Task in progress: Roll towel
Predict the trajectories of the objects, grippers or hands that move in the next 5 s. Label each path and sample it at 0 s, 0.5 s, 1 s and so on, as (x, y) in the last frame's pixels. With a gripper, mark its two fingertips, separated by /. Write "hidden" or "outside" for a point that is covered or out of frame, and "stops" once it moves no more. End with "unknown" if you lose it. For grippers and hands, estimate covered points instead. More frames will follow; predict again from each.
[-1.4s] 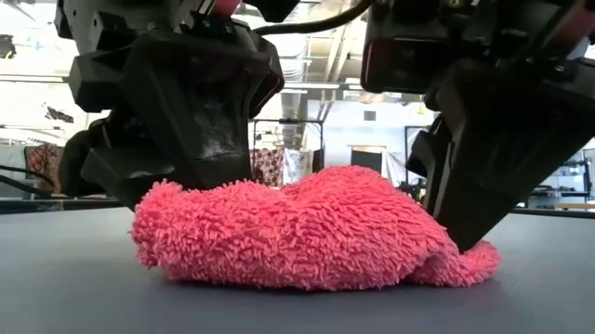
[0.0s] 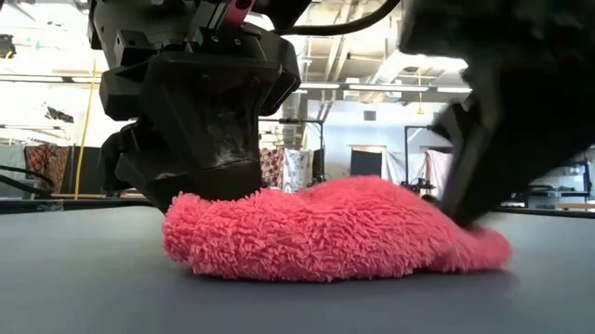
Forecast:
pink towel: (333, 232) (333, 232) (333, 232) (332, 232) (330, 233) (328, 234) (317, 233) (300, 231) (300, 232) (296, 225) (296, 221)
left gripper: (240, 234)/(197, 232) (240, 234)/(197, 232) (240, 234)/(197, 232) (241, 235)/(197, 233) (242, 237)/(197, 234) (243, 239)/(197, 235) (245, 239)/(198, 237) (247, 239)/(199, 239) (250, 241)/(201, 241) (214, 197)/(186, 215) (346, 39)/(297, 109)
right gripper: (459, 228)/(444, 218) (467, 181)/(449, 165) (475, 133)/(454, 112) (482, 147)/(451, 119) (488, 203)/(443, 166) (495, 258)/(435, 213) (465, 268)/(414, 225) (412, 247)/(383, 213) (407, 247)/(393, 230) (405, 246)/(396, 234) (406, 246)/(397, 234)

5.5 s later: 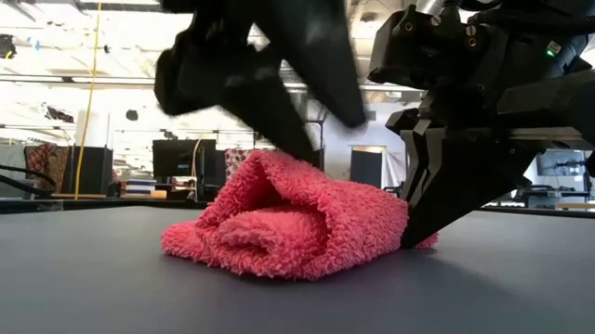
pink towel: (296, 221) (296, 232) (381, 271) (367, 274) (298, 258) (302, 243) (256, 199) (363, 186) (335, 178) (308, 170) (286, 165)
left gripper: (357, 124)/(311, 167) (350, 200)/(302, 213) (532, 249)/(395, 255) (437, 264)/(377, 255) (322, 257)/(276, 247) (302, 227)/(256, 227) (237, 162)/(181, 158) (353, 102)/(279, 121) outside outside outside
right gripper: (406, 246)/(397, 234) (406, 246)/(397, 234) (423, 246)/(411, 234) (437, 237)/(424, 226) (431, 217)/(419, 204) (471, 221)/(452, 208) (460, 150)/(437, 141) outside outside outside outside

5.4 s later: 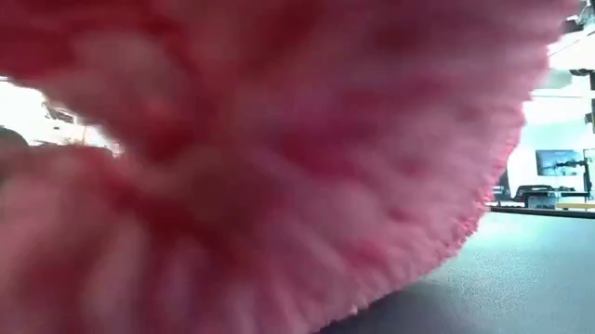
pink towel: (270, 162) (297, 167) stops

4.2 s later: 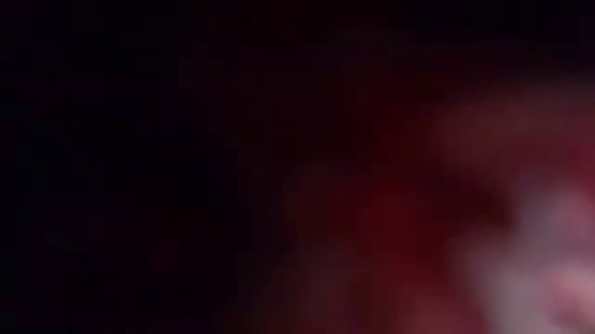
pink towel: (297, 167) (297, 167) (297, 167) (297, 167) (297, 167) (297, 167) (297, 167) (297, 167) (297, 167) (297, 167) (281, 191)

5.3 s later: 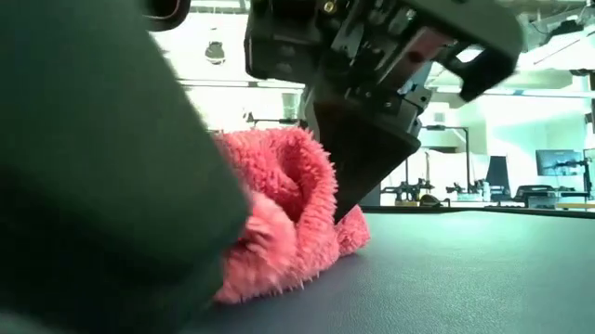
pink towel: (265, 215) (277, 206) (271, 202) (283, 202) (295, 201) (296, 204) (288, 209) (280, 214) stops
left gripper: (232, 232)/(200, 292) (56, 325)/(93, 292) (593, 83)/(130, 167) (593, 83)/(164, 171) (593, 83)/(198, 175) (520, 92)/(222, 165) (395, 105)/(239, 146) (270, 119)/(257, 127) (248, 94)/(234, 106) (279, 78)/(268, 92) (317, 197)/(307, 199)
right gripper: (333, 223)/(322, 212) (338, 221)/(350, 213) (333, 217)/(348, 212) (339, 212)/(352, 208) (346, 208)/(357, 205) (353, 198)/(365, 194) (361, 186)/(374, 178) (369, 173)/(384, 162) (424, 167)/(389, 167) (444, 53)/(435, 35) (459, 100)/(452, 92)

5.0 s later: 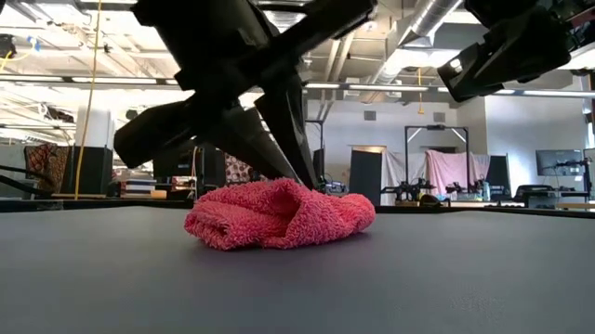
pink towel: (280, 214) (252, 216) (251, 214) (258, 215) (258, 215) (258, 215) (255, 215) (253, 214) (265, 214) (286, 213) (308, 212)
left gripper: (317, 197)/(307, 199) (242, 215)/(228, 211) (232, 219)/(218, 210) (271, 196)/(262, 196) (251, 201)/(243, 200) (249, 203)/(242, 201) (249, 204)/(241, 201) (249, 204)/(240, 201) (259, 190)/(250, 188) (276, 166)/(267, 166) (293, 142)/(283, 144)
right gripper: (459, 100)/(452, 92) (457, 99)/(450, 91) (412, 121)/(409, 114) (396, 161)/(377, 156) (390, 196)/(369, 188) (358, 197)/(339, 188) (344, 211)/(332, 198) (331, 224)/(325, 209) (337, 227)/(335, 212) (358, 224)/(354, 210) (378, 220)/(374, 209)

